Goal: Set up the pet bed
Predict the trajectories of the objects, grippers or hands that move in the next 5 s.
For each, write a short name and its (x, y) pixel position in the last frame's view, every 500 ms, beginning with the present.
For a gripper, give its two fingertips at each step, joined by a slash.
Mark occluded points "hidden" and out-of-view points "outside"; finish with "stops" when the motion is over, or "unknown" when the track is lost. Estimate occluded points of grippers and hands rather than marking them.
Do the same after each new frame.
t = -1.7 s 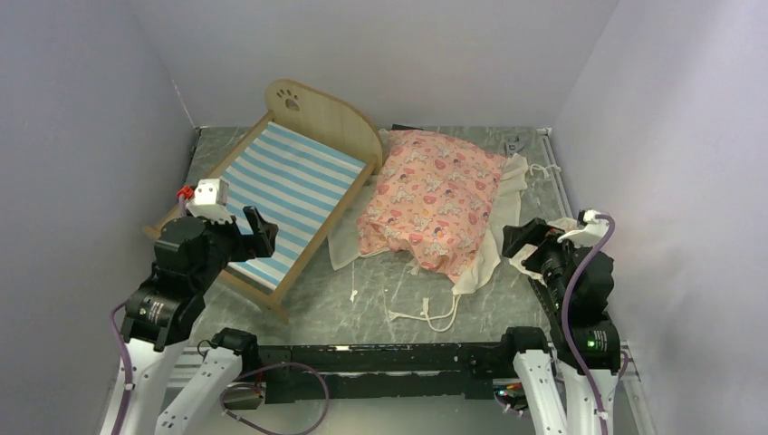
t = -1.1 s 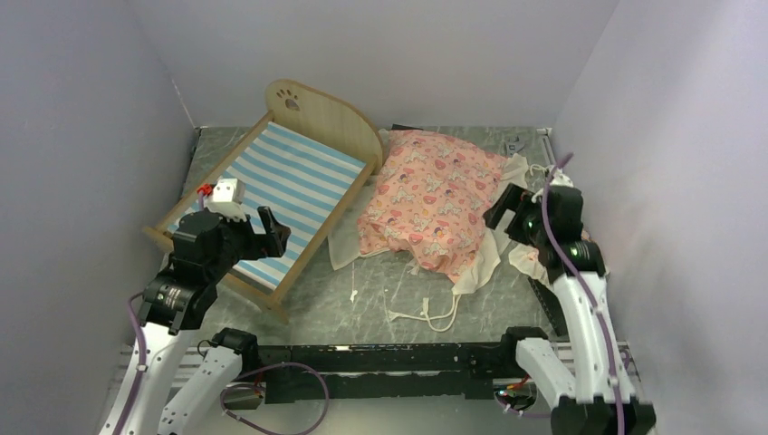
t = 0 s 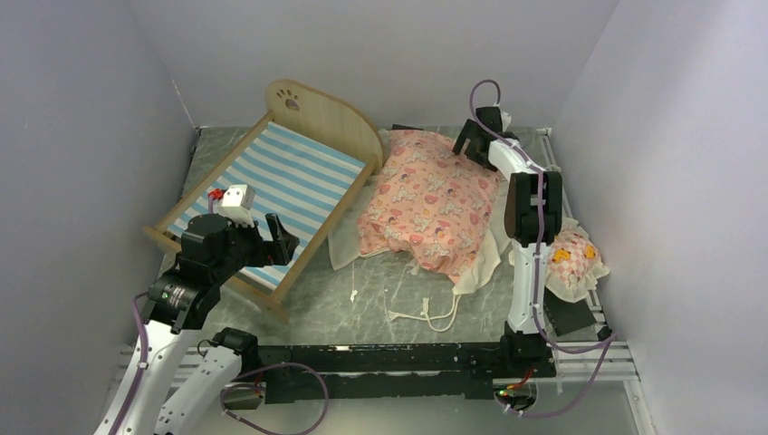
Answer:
pink patterned cushion with cream ruffle: (432, 204) (426, 215) (421, 224) (417, 223) (416, 222) (415, 221) (397, 204) (341, 187) (297, 202) (298, 194) (297, 183)
robot's left gripper: (264, 238)/(298, 239) (269, 239)/(302, 242) (288, 223)/(318, 224) (319, 181)/(346, 179) (347, 145)/(372, 142) (371, 136)/(381, 134) (348, 106)/(348, 106) (271, 74)/(271, 74) (252, 88)/(252, 88) (243, 73)/(243, 73) (219, 73)/(255, 83)
robot's right gripper: (459, 154)/(485, 166) (465, 184)/(466, 184) (459, 171)/(460, 171) (449, 175)/(450, 175) (442, 178)/(443, 178) (441, 180)/(441, 181) (437, 169)/(437, 169) (380, 150)/(381, 150) (361, 181)/(386, 180) (408, 215)/(437, 214) (411, 230)/(440, 229)

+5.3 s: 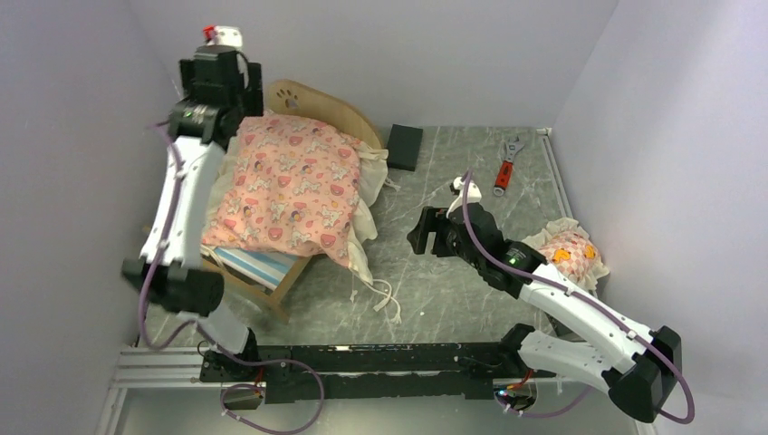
pink patterned cushion with cream ruffle: (293, 189) (293, 189) (293, 189) (293, 189) (262, 199) (251, 201) (250, 201) (250, 201) (271, 206) (323, 218) (336, 221)
wooden pet bed with blue striped base: (274, 195) (274, 195) (274, 195) (274, 195) (274, 195) (274, 195) (274, 195) (274, 195) (294, 200) (346, 213) (359, 217)
robot's left gripper: (203, 99)/(246, 100) (194, 221)/(224, 205) (206, 239)/(223, 224) (218, 237)/(218, 237) (140, 173)/(140, 173) (115, 180)/(148, 168) (249, 169)/(287, 168) (333, 178)/(363, 187) (364, 186)/(365, 187) (424, 240)/(429, 247) (365, 198)/(397, 215)
robot's right gripper: (410, 235)/(438, 234) (412, 247)/(438, 245) (415, 253)/(440, 250) (414, 253)/(440, 251) (410, 254)/(436, 250) (409, 254)/(435, 251) (412, 251)/(440, 249) (418, 250)/(447, 248) (422, 250)/(452, 249) (457, 242)/(488, 247) (463, 230)/(498, 231)

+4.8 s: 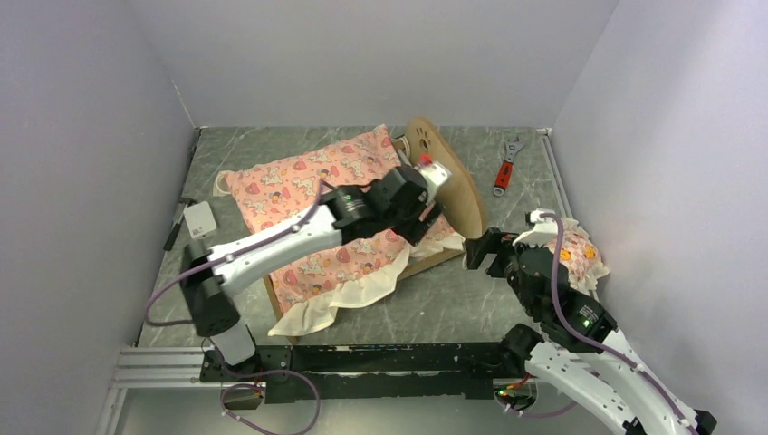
pink patterned cushion with cream ruffle: (336, 221) (337, 221) (337, 221) (349, 211) (370, 195) (380, 181) (380, 177) (380, 177) (384, 181) (386, 186) (387, 189)
wooden pet bed with blue striped base: (359, 217) (359, 217) (359, 217) (369, 210) (386, 197) (395, 186) stops
robot's left gripper: (399, 208)/(423, 229) (257, 212)/(298, 211) (235, 260)/(271, 252) (264, 260)/(264, 260) (289, 221)/(289, 221) (296, 186)/(299, 186) (277, 193)/(304, 192) (280, 243)/(305, 239) (300, 246)/(300, 246) (284, 244)/(284, 244) (261, 245)/(290, 238)
robot's right gripper: (467, 239)/(501, 242) (466, 201)/(500, 203) (455, 187)/(474, 185) (474, 209)/(480, 208) (496, 210)/(502, 210) (492, 180)/(502, 181) (466, 197)/(492, 194) (449, 233)/(468, 229) (466, 230)/(466, 230) (474, 242)/(475, 242) (463, 238)/(492, 238)

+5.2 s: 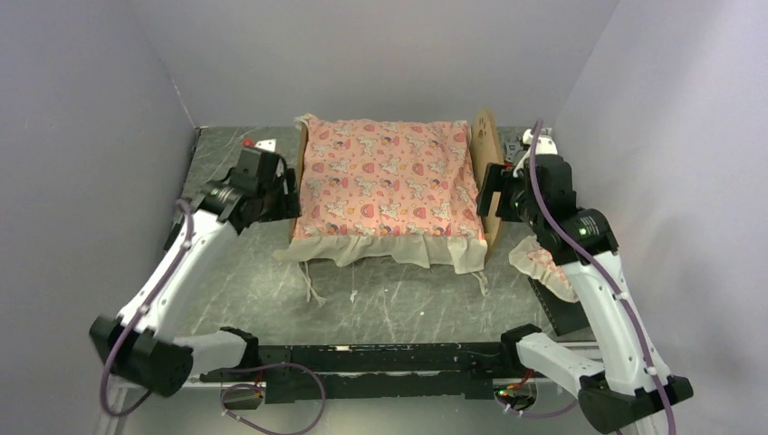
pink patterned cushion with cream ruffle: (388, 190) (388, 190) (365, 196) (351, 199) (343, 199) stops
wooden pet bed with blue striped base: (396, 181) (396, 181) (375, 188) (361, 191) (353, 192) stops
robot's left gripper: (267, 214)/(296, 210) (281, 191)/(302, 190) (283, 195)/(287, 195) (231, 212)/(252, 207) (324, 195)/(357, 204) (397, 244)/(424, 260) (399, 249)/(429, 260) (400, 255)/(431, 261) (417, 258)/(422, 259) (407, 251)/(407, 251) (407, 248)/(407, 248)
robot's right gripper: (478, 198)/(513, 201) (484, 171)/(518, 176) (487, 178)/(490, 178) (441, 174)/(457, 174) (463, 217)/(487, 219) (465, 258)/(481, 263) (458, 269)/(472, 276) (441, 257)/(455, 260) (436, 257)/(442, 257) (456, 259)/(466, 262) (466, 265)/(479, 271)

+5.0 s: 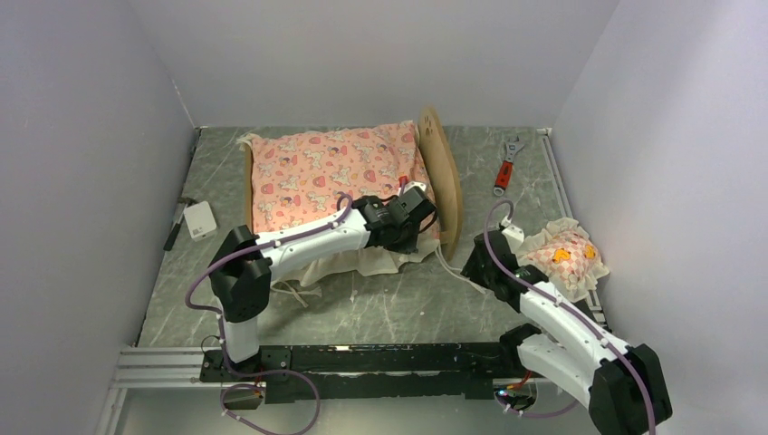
robot's left gripper: (407, 248)/(407, 248) (407, 247)/(407, 247) (407, 245)/(407, 245) (403, 229)/(403, 229) (409, 230)/(409, 230) (412, 233)/(412, 233) (415, 227)/(415, 227) (410, 226)/(420, 227) (377, 219)/(410, 224) (333, 227)/(369, 233) (308, 240)/(344, 246)
robot's right gripper: (466, 267)/(479, 273) (469, 269)/(480, 275) (474, 260)/(474, 260) (464, 211)/(464, 211) (453, 177)/(453, 177) (445, 183)/(456, 181) (448, 191)/(462, 189) (447, 206)/(461, 205) (454, 191)/(458, 191) (465, 187)/(484, 188) (450, 257)/(461, 261)

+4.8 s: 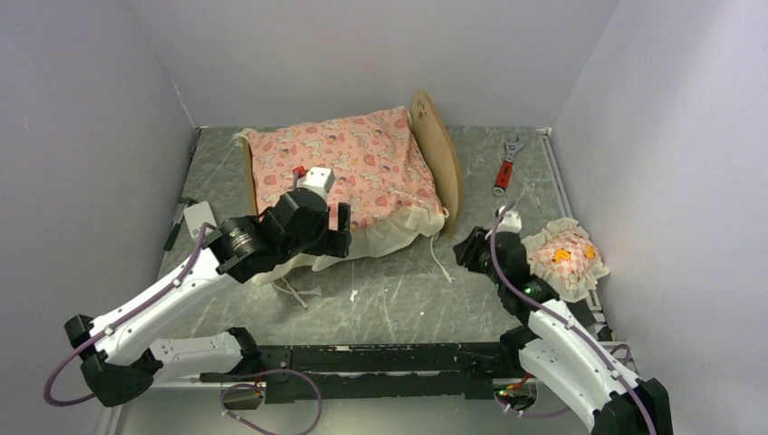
robot's left gripper: (313, 232)/(350, 239) (302, 245)/(339, 253) (306, 244)/(343, 252) (310, 246)/(347, 254) (326, 245)/(361, 254) (362, 248)/(395, 260) (387, 246)/(419, 258) (396, 244)/(427, 256) stops
robot's right gripper: (456, 246)/(467, 249) (443, 245)/(453, 248) (434, 230)/(444, 233) (436, 233)/(436, 233) (449, 248)/(449, 248) (459, 271)/(459, 271) (457, 269)/(457, 269) (436, 271)/(441, 274) (445, 266)/(455, 271) (439, 261)/(449, 264) (449, 268)/(450, 268)

